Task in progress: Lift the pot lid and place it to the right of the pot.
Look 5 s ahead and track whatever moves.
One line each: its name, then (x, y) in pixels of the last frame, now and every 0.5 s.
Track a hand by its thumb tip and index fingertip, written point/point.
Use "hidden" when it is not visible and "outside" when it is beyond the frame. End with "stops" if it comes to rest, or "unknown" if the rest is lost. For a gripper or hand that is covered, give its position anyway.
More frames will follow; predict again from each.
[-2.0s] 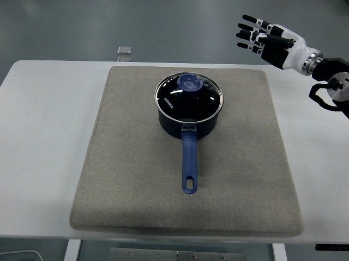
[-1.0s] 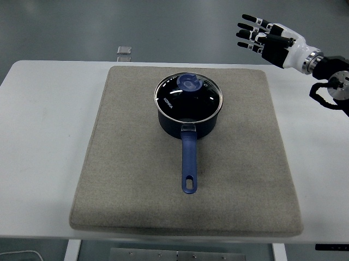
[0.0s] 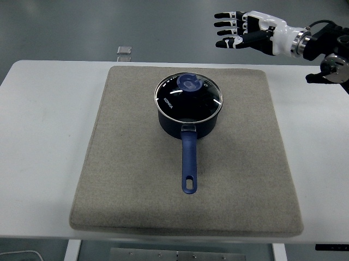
black and white robot hand: (216, 45)/(215, 16) (202, 64)/(190, 29) (201, 82)/(180, 50) (198, 91)/(170, 64) (199, 92)/(172, 65) (201, 97)/(173, 70) (199, 94)/(175, 75) (198, 94)/(176, 78) (197, 94)/(176, 78) (197, 93)/(176, 77) (198, 89)/(176, 74)

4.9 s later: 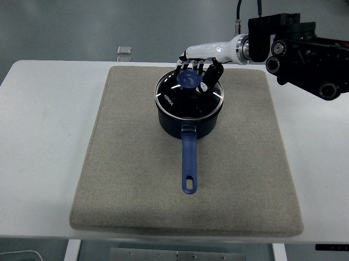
glass lid with blue knob: (189, 94) (196, 89) (217, 79) (240, 75) (255, 82) (257, 94) (251, 104) stops
black and white robot hand: (197, 90)/(176, 74) (203, 85)/(182, 70) (222, 76)/(204, 59) (244, 71)/(229, 54) (259, 79)/(246, 62) (260, 91)/(249, 74) (252, 102)/(242, 85) (250, 102)/(240, 82) (248, 100)/(237, 70) (237, 76)/(228, 44) (216, 50)/(222, 22)

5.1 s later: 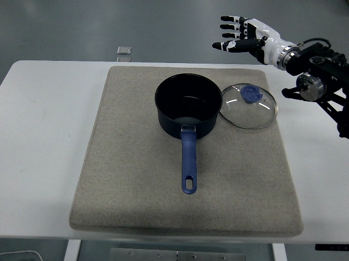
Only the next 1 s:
black and white robot hand: (213, 45)/(221, 18) (227, 40)/(238, 24) (228, 45)/(240, 29)

